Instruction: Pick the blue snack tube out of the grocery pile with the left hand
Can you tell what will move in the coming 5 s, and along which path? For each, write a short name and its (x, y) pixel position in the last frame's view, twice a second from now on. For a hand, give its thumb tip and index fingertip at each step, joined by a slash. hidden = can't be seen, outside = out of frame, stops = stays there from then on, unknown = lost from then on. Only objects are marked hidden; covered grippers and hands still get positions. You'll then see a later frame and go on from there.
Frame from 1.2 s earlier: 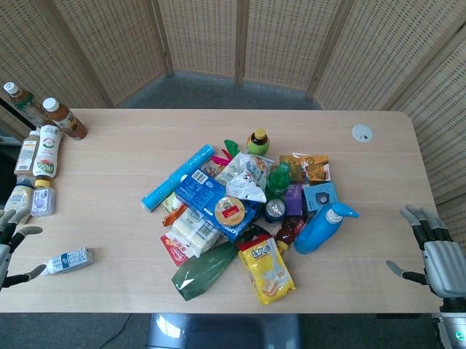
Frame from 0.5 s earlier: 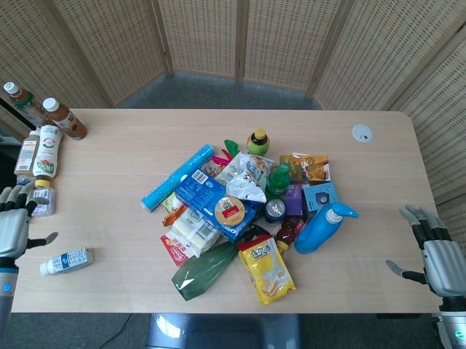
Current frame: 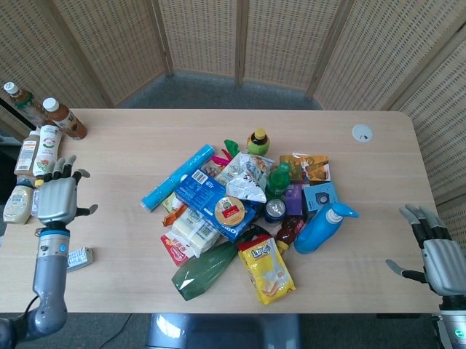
blue snack tube: (178, 177) (178, 177) (179, 178) (179, 178) (176, 175) (176, 176) (175, 174) (174, 173) (174, 174) (174, 170) (146, 149)
left robot hand: (97, 207)/(89, 176) (129, 202)/(121, 175) (144, 206)/(137, 180) (147, 207)/(142, 181) (137, 201)/(129, 176) (141, 205)/(135, 179) (142, 202)/(136, 171) (146, 201)/(139, 164) (146, 203)/(141, 174) (147, 195)/(142, 175) (136, 164)/(128, 143)

